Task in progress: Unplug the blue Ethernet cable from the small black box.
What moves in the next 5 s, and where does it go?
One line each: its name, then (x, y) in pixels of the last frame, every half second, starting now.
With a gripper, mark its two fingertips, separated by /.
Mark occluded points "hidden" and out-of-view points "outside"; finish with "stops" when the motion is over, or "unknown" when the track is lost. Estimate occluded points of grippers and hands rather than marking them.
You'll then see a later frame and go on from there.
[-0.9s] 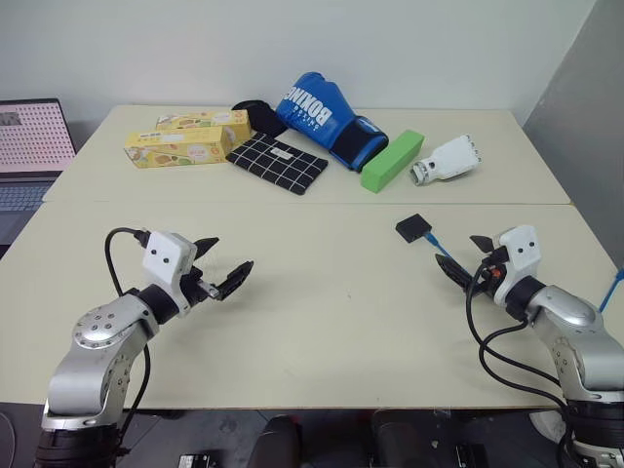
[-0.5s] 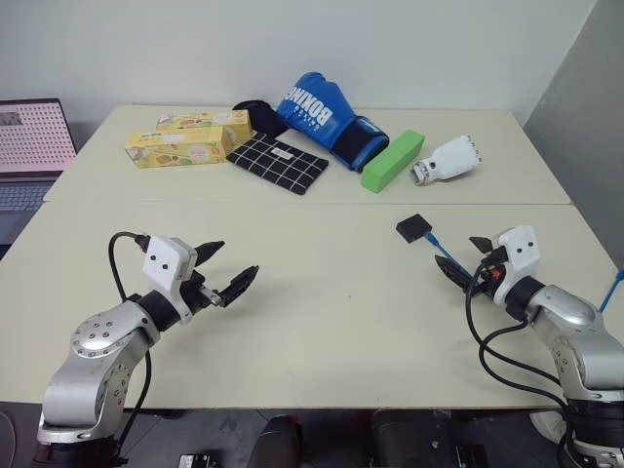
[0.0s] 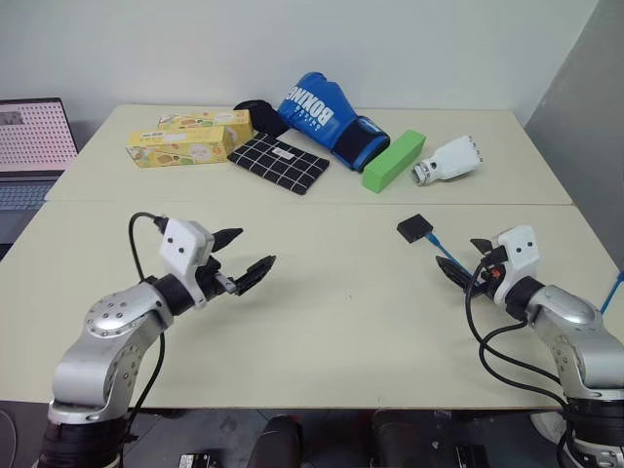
small black box: (413, 228) (413, 228) (413, 228) (403, 234) (338, 247) (313, 254) (315, 260) (317, 266) (317, 272) stops
blue Ethernet cable: (526, 304) (526, 304) (526, 304) (520, 301) (475, 276) (450, 273) (451, 275) (452, 278) (453, 280) stops
left gripper: (244, 229)/(276, 255) (314, 245)/(331, 286) (318, 250)/(334, 292) (309, 250)/(325, 287) (303, 249)/(317, 274) (318, 250)/(329, 270) (320, 254)/(328, 274) (322, 259)/(328, 278) (322, 264)/(327, 282) stops
right gripper: (436, 255)/(470, 239) (420, 249)/(451, 234) (418, 240)/(436, 231) (416, 240)/(420, 234) (355, 242)/(355, 232) (331, 247)/(330, 234) (333, 260)/(334, 235) (334, 273)/(337, 236) (330, 280)/(335, 242) (328, 279)/(337, 248) (332, 282)/(338, 254)

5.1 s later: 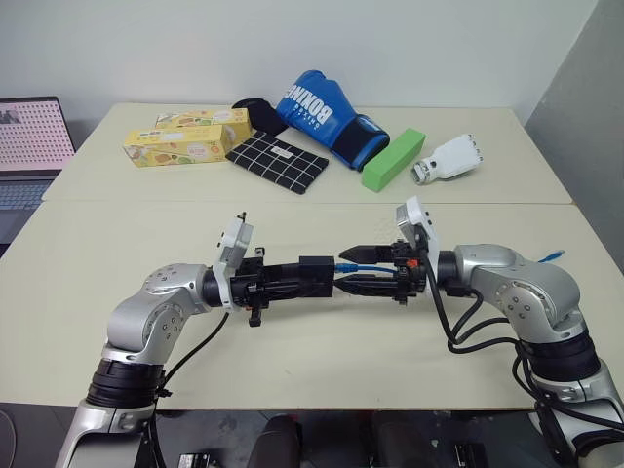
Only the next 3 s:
small black box: (316, 277) (316, 283) (307, 295) (276, 272) (245, 249) (201, 237) (180, 247)
blue Ethernet cable: (453, 283) (453, 286) (455, 290) (461, 290) (467, 290) stops
left gripper: (321, 268)/(326, 286) (320, 275)/(324, 292) (311, 287)/(314, 304) (278, 265)/(284, 280) (245, 243)/(255, 255) (199, 232)/(216, 241) (175, 243)/(202, 245)
right gripper: (332, 283)/(338, 255) (334, 280)/(336, 272) (343, 291)/(344, 283) (346, 286)/(350, 270) (350, 281)/(356, 258) (324, 274)/(331, 247) (298, 274)/(304, 247)

